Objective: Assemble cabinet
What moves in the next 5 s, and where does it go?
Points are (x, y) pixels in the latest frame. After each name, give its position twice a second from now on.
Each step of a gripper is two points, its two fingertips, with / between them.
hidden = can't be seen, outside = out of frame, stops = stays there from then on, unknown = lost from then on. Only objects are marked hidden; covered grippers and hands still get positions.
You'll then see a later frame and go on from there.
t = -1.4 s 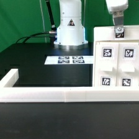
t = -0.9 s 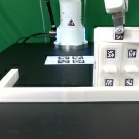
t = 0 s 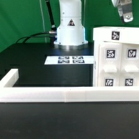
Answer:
gripper: (125, 23)/(128, 22) (121, 24)/outside (120, 23)/outside (118, 24)/outside (120, 24)/outside (119, 26)/(136, 22) (116, 30)/(129, 27) (111, 39)/(126, 34) (112, 39)/(125, 35) (109, 38)/(128, 36) (109, 38)/(132, 36)

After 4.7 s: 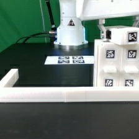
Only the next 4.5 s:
white cabinet top: (122, 35) (120, 35) (118, 35) (119, 34) (121, 34) (122, 33) (119, 34) (115, 35) stops
white cabinet body with doors: (117, 67) (117, 67) (117, 66) (118, 66) (119, 66) (118, 65) (115, 65) (113, 66) stops
gripper: (109, 38)/(130, 36) (109, 38)/(132, 36) (109, 38)/(132, 37) (114, 38)/(132, 37) (118, 37)/(130, 37) (122, 37)/(126, 38) (128, 35)/(123, 38) (130, 34)/(125, 38) (137, 19)/(132, 19) outside/(136, 18)

